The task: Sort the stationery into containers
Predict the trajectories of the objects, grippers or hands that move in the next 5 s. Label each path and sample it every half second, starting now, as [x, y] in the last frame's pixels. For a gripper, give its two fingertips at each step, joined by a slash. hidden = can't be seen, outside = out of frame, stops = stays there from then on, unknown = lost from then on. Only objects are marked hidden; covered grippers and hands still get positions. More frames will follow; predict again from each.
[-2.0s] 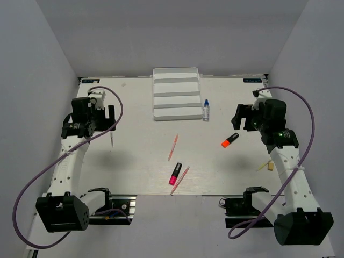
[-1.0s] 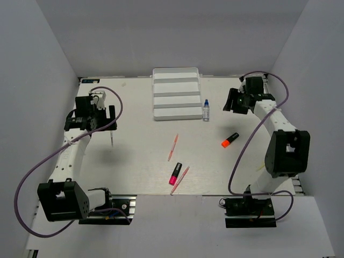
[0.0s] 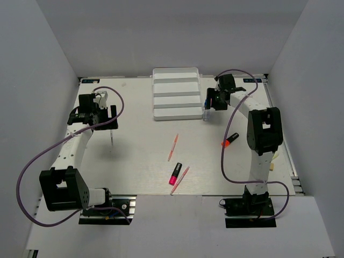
clear bottle with blue cap: [206, 111] [206, 111] [209, 111] [211, 110] [212, 110] [212, 109] [213, 108] [215, 107] [216, 106] [210, 77] [192, 68]
robot's left gripper: [100, 126]/[117, 125] [100, 127]/[117, 126] [100, 127]/[117, 126] [100, 127]/[117, 126] [100, 128]/[117, 127] [100, 127]/[117, 127] [101, 127]/[117, 127] [101, 127]/[117, 128] [102, 127]/[118, 128] [104, 121]/[120, 122] [108, 121]/[124, 122]
robot's right gripper: [205, 109]/[215, 109] [205, 110]/[212, 110] [208, 110]/[213, 110] [208, 117]/[217, 117] [212, 121]/[221, 120] [212, 116]/[220, 115] [212, 110]/[217, 109] [211, 111]/[217, 109] [215, 111]/[219, 109] [210, 78]/[214, 74] [190, 68]/[192, 64]

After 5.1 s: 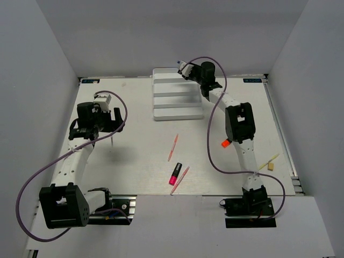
clear bottle with blue cap: [188, 68] [185, 65] [183, 71] [184, 74] stops
black highlighter with orange cap: [230, 140] [230, 140] [230, 140] [230, 140] [230, 140] [230, 140] [230, 140] [230, 140] [230, 140] [226, 136] [217, 121]
robot's left gripper: [108, 122]/[124, 123] [109, 123]/[124, 124] [110, 127]/[125, 128] [109, 128]/[125, 129] [116, 123]/[129, 127] [126, 129]/[137, 137] [132, 134]/[142, 144] [135, 131]/[145, 141] stops
robot's right gripper: [189, 69]/[191, 64] [184, 67]/[187, 62] [182, 73]/[185, 68] [180, 73]/[185, 65] [186, 66]/[191, 59] [228, 107]/[233, 97] [239, 141]/[238, 131] [236, 142]/[233, 133] [231, 142]/[228, 135] [228, 140]/[226, 136] [219, 118]/[218, 114]

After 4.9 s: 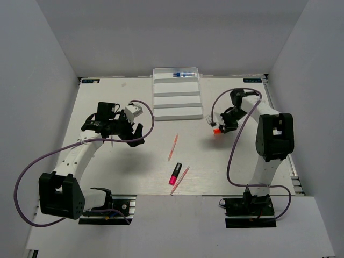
black highlighter with orange cap: [223, 130] [199, 92] [187, 86] [184, 88] [181, 91] stops
robot's left gripper: [134, 131]/[144, 141] [137, 130]/[147, 138] [137, 133]/[147, 140] [136, 133]/[147, 140] [135, 131]/[146, 137] [160, 149]/[168, 157] [166, 167]/[175, 177] [169, 170]/[176, 175] [169, 172]/[177, 177] [170, 170]/[177, 174] [170, 168]/[175, 172]
robot's right gripper: [223, 132]/[222, 128] [200, 84]/[200, 79] [186, 87]/[186, 83] [183, 87]/[183, 83] [182, 91]/[183, 83] [200, 77]/[207, 71] [218, 101]/[226, 98] [225, 100]/[232, 98] [228, 102]/[235, 100] stops

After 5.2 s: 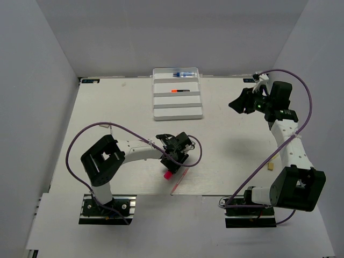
black highlighter with pink cap: [173, 170] [178, 170] [189, 111] hidden hidden hidden hidden hidden [176, 88] stops
robot's left gripper: [170, 167]/[175, 171] [177, 167]/[180, 171] [189, 105]/[192, 109] [169, 76]/[171, 80] [173, 75]/[175, 79] [172, 81]/[174, 85] [172, 81]/[175, 85] [172, 81]/[176, 87] [173, 79]/[178, 84] [161, 84]/[169, 89] [161, 102]/[168, 106]
robot's right gripper: [229, 104]/[235, 102] [230, 103]/[235, 102] [231, 102]/[236, 101] [232, 103]/[237, 102] [231, 105]/[237, 104] [231, 106]/[236, 105] [230, 106]/[235, 105] [230, 106]/[235, 106] [238, 108]/[243, 108] [257, 144]/[263, 144] [266, 156]/[271, 156]

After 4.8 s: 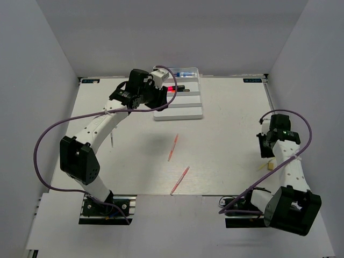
thin yellow pen: [268, 162] [268, 162] [268, 162] [268, 162] [265, 161] [249, 152] [235, 125] [214, 84] hidden [183, 102] [183, 102]
robot's left gripper: [161, 102]/[168, 106] [161, 103]/[168, 106] [162, 104]/[169, 107] [163, 104]/[170, 108] [163, 107]/[169, 111] [160, 110]/[167, 115] [155, 113]/[161, 115] [145, 113]/[151, 113] [139, 113]/[144, 111] [134, 111]/[141, 110] [133, 116]/[141, 117]
robot's right gripper: [264, 156]/[267, 156] [270, 156]/[273, 156] [270, 157]/[275, 159] [270, 160]/[275, 161] [268, 156]/[270, 156] [252, 146]/[253, 147] [234, 119]/[235, 119] [206, 82]/[207, 81] [184, 94]/[184, 93] [180, 98]/[180, 97] [179, 99]/[181, 93]

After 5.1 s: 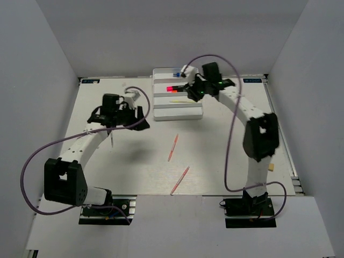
thin orange pen: [173, 147] [173, 147] [173, 147] [176, 141] [180, 128] hidden hidden hidden [174, 96] stops
robot's left gripper: [142, 124]/[150, 126] [169, 148]/[176, 152] [173, 143]/[178, 146] [176, 146]/[176, 146] [186, 107]/[187, 108] [178, 93]/[178, 94] [178, 91]/[178, 92] [178, 91]/[179, 95] [166, 83]/[171, 87] [128, 102]/[137, 102] [119, 121]/[130, 117]
robot's right gripper: [189, 96]/[192, 92] [221, 114]/[227, 111] [226, 114]/[232, 112] [227, 113]/[233, 111] [227, 116]/[232, 114] [228, 117]/[233, 116] [226, 119]/[230, 117] [225, 122]/[234, 118] [221, 125]/[225, 118] [188, 162]/[183, 152] [180, 175]/[174, 167]

